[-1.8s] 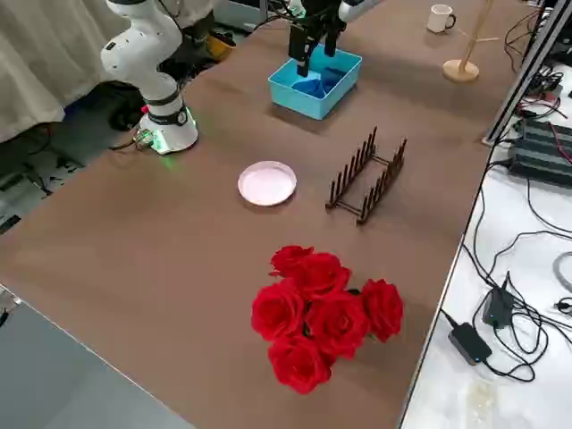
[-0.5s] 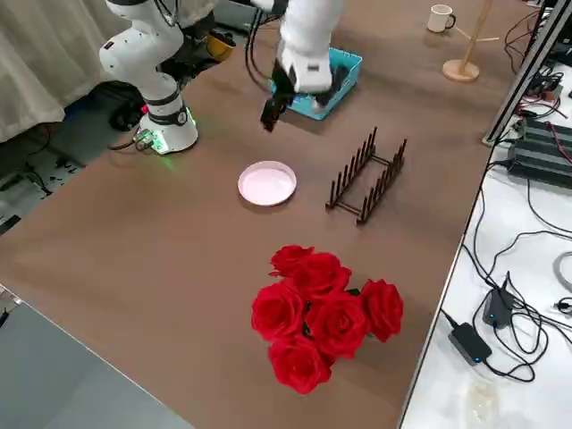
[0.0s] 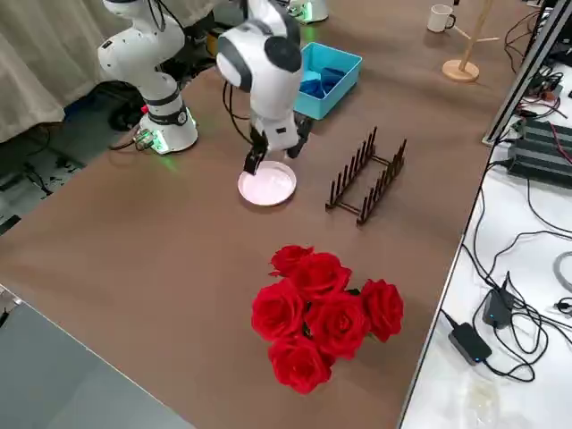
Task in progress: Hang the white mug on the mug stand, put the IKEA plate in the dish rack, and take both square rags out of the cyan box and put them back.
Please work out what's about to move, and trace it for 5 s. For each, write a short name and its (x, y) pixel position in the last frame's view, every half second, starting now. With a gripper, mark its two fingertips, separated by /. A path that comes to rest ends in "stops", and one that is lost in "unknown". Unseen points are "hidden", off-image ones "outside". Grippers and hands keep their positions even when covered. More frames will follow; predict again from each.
white mug: (441, 19) (442, 18) (442, 18) (443, 17) (457, 10) (471, 3) (477, 5) (479, 6) (480, 6) (476, 11) (473, 16)
pink plate: (267, 183) (267, 184) (267, 184) (267, 185) (274, 188) (281, 191) (280, 189) (277, 153) (274, 109) (299, 110) (323, 111)
robot's left gripper: (458, 0)/outside (445, 9)/outside (442, 11)/(445, 7) (448, 6)/(448, 6) outside outside outside outside outside outside (479, 5)/(479, 4)
robot's right gripper: (253, 172)/(266, 148) (254, 197)/(267, 174) (261, 216)/(272, 195) (263, 218)/(272, 199) (264, 220)/(273, 202) (269, 214)/(271, 209) (270, 210)/(271, 209) (266, 182)/(266, 181) (258, 119)/(259, 119) (290, 86)/(291, 86) (306, 87)/(307, 87)

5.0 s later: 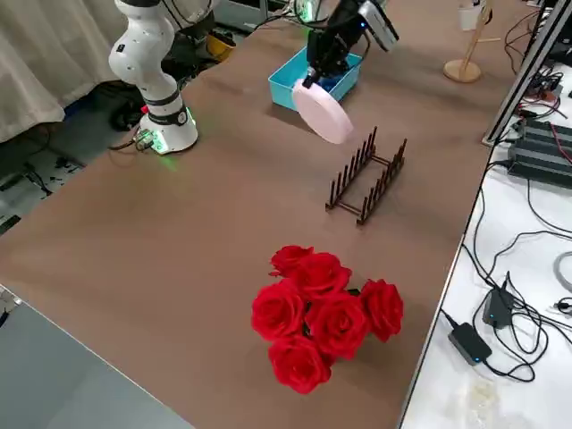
pink plate: (323, 111) (333, 129) (341, 141) (344, 144) (347, 148) (351, 151) (354, 154) (357, 158) (358, 163) (360, 169) (360, 174)
robot's left gripper: (479, 5)/(479, 4) (481, 1)/outside outside outside outside outside (348, 15)/(363, 9) (333, 57)/(348, 50) (324, 74)/(340, 66) (327, 81)/(341, 74) (331, 83)/(336, 80)
robot's right gripper: (306, 87)/(307, 87) (328, 101)/(328, 102) (329, 123)/(330, 124) (334, 126)/(334, 126) (341, 125)/(341, 126) (349, 129)/(349, 129) (351, 133)/(351, 133) (354, 135)/(355, 135) (356, 140)/(357, 140) (356, 147)/(357, 148) (355, 154)/(355, 155)

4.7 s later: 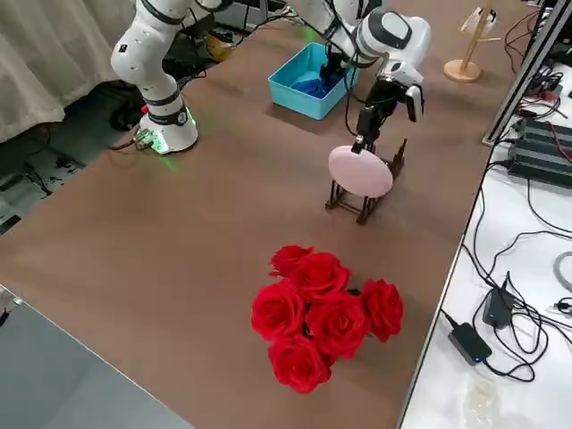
pink plate: (360, 171) (360, 177) (359, 182) (357, 183) stops
darker blue rag: (332, 81) (334, 78) (337, 75) (365, 46) (392, 18) (402, 11) (400, 18) (399, 25) (406, 17) (413, 10) (419, 11)
robot's left gripper: (326, 83)/(339, 76) (336, 81)/(336, 81) (341, 72)/(342, 71) (353, 35)/(354, 34) (395, 2)/(396, 1) outside (409, 10)/(410, 10) (404, 20)/(405, 19) (410, 24)/(410, 23) (423, 9)/(423, 9) (429, 4)/(429, 4)
robot's right gripper: (356, 151)/(356, 152) (354, 156)/(354, 157) (353, 156)/(357, 164) (354, 147)/(361, 164) (358, 148)/(367, 162) (348, 125)/(356, 135) (341, 72)/(359, 65) (319, 37)/(340, 17) (308, 50)/(325, 31) (299, 59)/(315, 44) (290, 66)/(306, 52)

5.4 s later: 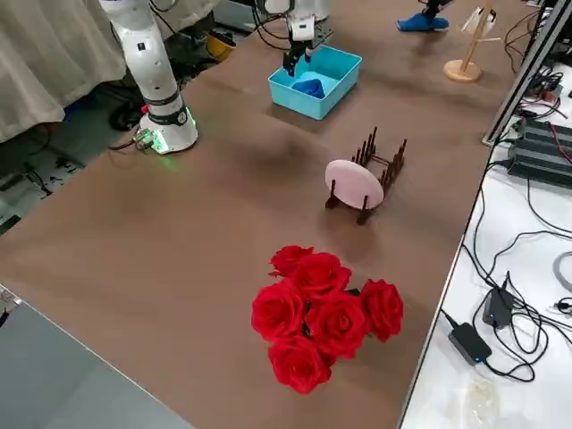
blue rag: (308, 89) (308, 90) (308, 91) (308, 91) (307, 91) (306, 88) (305, 84) (304, 90) (303, 95) (297, 120) (288, 159)
darker blue rag: (422, 23) (408, 36) (401, 37) (399, 31) (398, 24) (400, 13) (401, 3) (386, 5) (370, 7) (356, 19) (344, 38)
robot's left gripper: (432, 20)/(432, 20) (418, 34)/(418, 33) (406, 44)/(406, 44) (401, 41)/(402, 41) (409, 20)/(409, 20) (415, 6)/(416, 5) outside outside outside (365, 1)/(366, 1) (348, 24)/(349, 24)
robot's right gripper: (292, 76)/(307, 63) (293, 94)/(307, 81) (295, 94)/(308, 82) (300, 96)/(304, 93) (301, 95)/(302, 95) (305, 86)/(305, 86) (305, 76)/(306, 76) (306, 48)/(306, 48) (303, 51)/(303, 50) (297, 101)/(297, 101) (276, 157)/(276, 157)

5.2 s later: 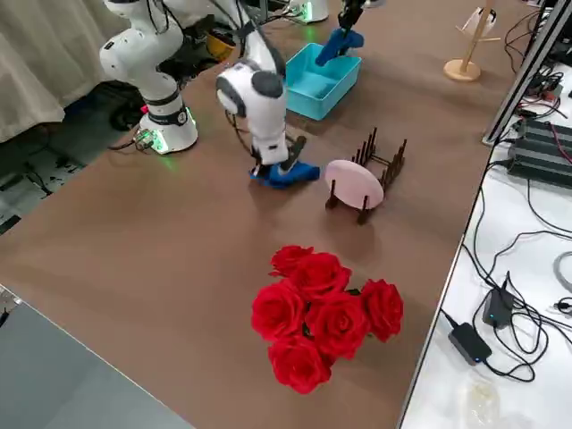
blue rag: (285, 174) (275, 188) (269, 194) (277, 170) (284, 147) (289, 118) (292, 87) (296, 56) (299, 61) (301, 74) (304, 88)
darker blue rag: (339, 46) (335, 60) (333, 72) stops
robot's left gripper: (344, 34)/(345, 33) (338, 41)/(344, 39) (362, 22)/(374, 15) outside outside outside outside outside outside outside outside
robot's right gripper: (265, 176)/(266, 175) (244, 206)/(244, 206) (260, 197)/(260, 196) (283, 166)/(283, 166) (281, 130)/(281, 130) (294, 71)/(294, 71) (295, 42)/(295, 42) (294, 21)/(294, 21) (296, 31)/(296, 31) (297, 48)/(300, 46) (295, 49)/(308, 41)

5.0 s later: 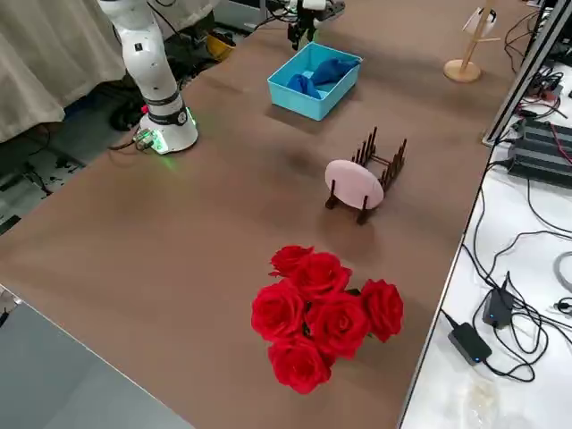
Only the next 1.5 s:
robot's right gripper: (295, 49)/(308, 41) (310, 49)/(332, 37) (307, 75)/(333, 54) (296, 57)/(322, 37)

